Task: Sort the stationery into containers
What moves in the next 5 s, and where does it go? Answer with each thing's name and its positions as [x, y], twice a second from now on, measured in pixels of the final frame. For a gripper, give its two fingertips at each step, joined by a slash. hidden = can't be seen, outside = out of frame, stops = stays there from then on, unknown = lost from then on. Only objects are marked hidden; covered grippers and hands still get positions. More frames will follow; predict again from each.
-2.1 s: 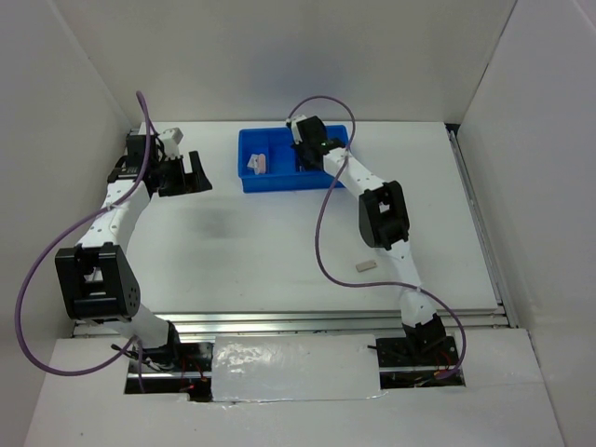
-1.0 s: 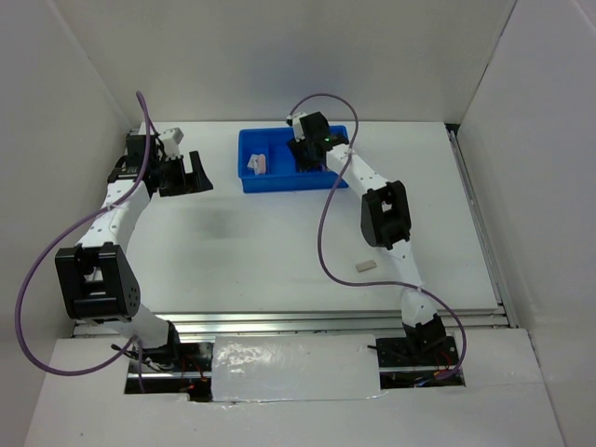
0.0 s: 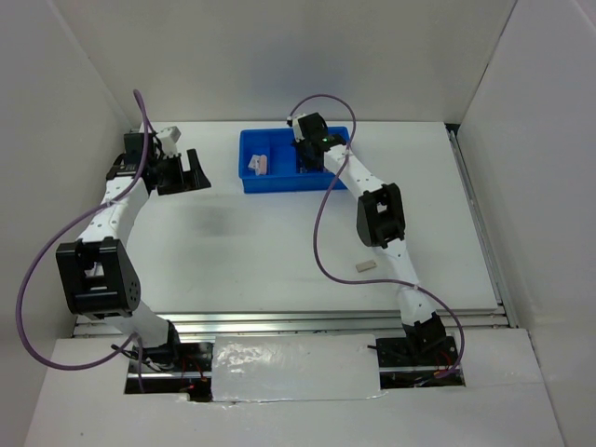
blue compartment tray: [294, 159] [295, 159] [295, 159] [296, 160] [297, 160] [298, 160] [298, 160] [299, 160] [299, 160] [300, 163] [304, 171]
robot's left gripper: [184, 188]/[209, 184] [185, 189]/[210, 185] [186, 189]/[210, 184] [186, 189]/[211, 184] [186, 189]/[211, 184] [187, 190]/[211, 185] [186, 190]/[210, 185] [187, 188]/[211, 183] [189, 185]/[213, 181] [196, 183]/[220, 180] [195, 183]/[219, 180]
robot's right gripper: [309, 163]/[309, 163] [310, 163]/[310, 163] [313, 156]/[313, 156] [307, 157]/[318, 152] [303, 170]/[316, 163] [305, 167]/[317, 161] [311, 166]/[317, 164] [313, 165]/[314, 164] [315, 166]/[315, 166] [313, 164]/[315, 163] [310, 175]/[313, 174]

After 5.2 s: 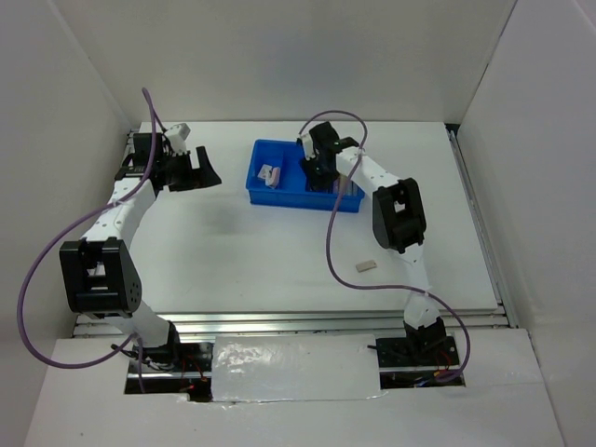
small tan eraser: hidden [323, 185] [324, 185] [324, 183] hidden hidden hidden hidden hidden hidden [296, 187]
robot's right gripper: [314, 190]/[321, 186] [313, 179]/[322, 173] [328, 185]/[332, 174] [327, 186]/[328, 172] [322, 195]/[321, 181] [323, 191]/[323, 178] [323, 189]/[323, 181] [324, 185]/[324, 177] [322, 163]/[323, 155] [299, 165]/[300, 157] [290, 178]/[293, 162]

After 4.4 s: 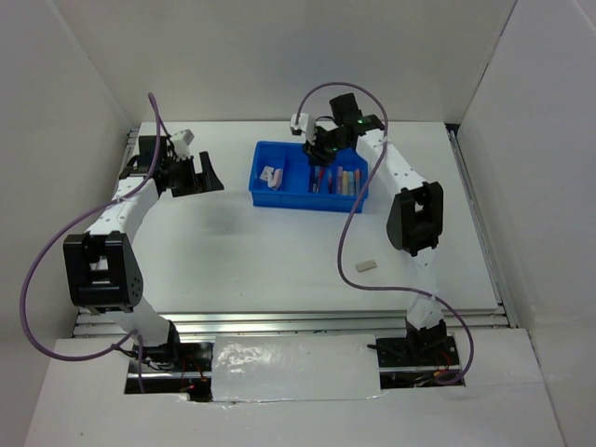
grey rectangular eraser: [366, 266] [366, 266] [366, 266] [366, 266] [366, 266] [370, 268] [356, 234] [321, 164] [293, 171] stops
robot's left gripper: [199, 191]/[223, 187] [199, 193]/[222, 189] [218, 191]/[240, 194] [330, 237]/[336, 260] [350, 259]/[358, 282] [364, 263]/[372, 281] [354, 268]/[357, 273] [311, 160]/[316, 163] [290, 175]/[295, 176] [293, 173]/[300, 173] [280, 153]/[305, 154]
robot's right gripper: [308, 164]/[310, 156] [291, 178]/[293, 164] [290, 154]/[299, 141] [378, 148]/[396, 149] [406, 157]/[427, 160] [413, 156]/[434, 160] [412, 160]/[432, 163] [397, 177]/[414, 179] [357, 199]/[363, 197] [340, 202]/[345, 200] [341, 209]/[346, 206]

